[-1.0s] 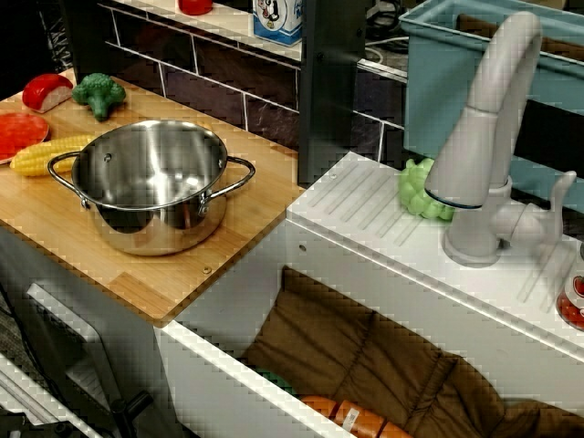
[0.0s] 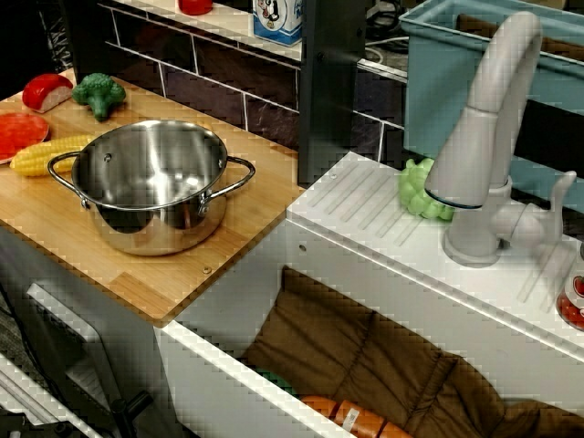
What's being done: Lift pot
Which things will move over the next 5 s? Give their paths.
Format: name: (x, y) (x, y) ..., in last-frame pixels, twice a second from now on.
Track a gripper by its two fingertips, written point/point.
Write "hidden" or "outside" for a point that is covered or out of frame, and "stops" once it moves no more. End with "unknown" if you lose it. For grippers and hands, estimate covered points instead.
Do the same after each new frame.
stainless steel pot: (151, 186) (151, 186) (151, 186) (151, 186) (151, 186) (151, 186) (151, 186) (151, 186) (151, 186) (151, 186) (133, 206)
black robot gripper: outside outside outside outside (120, 81)/(151, 56) (125, 111)/(158, 83) (110, 148)/(144, 118) (102, 149)/(135, 120) (115, 150)/(145, 122) (127, 151)/(154, 125) (116, 178)/(144, 148)

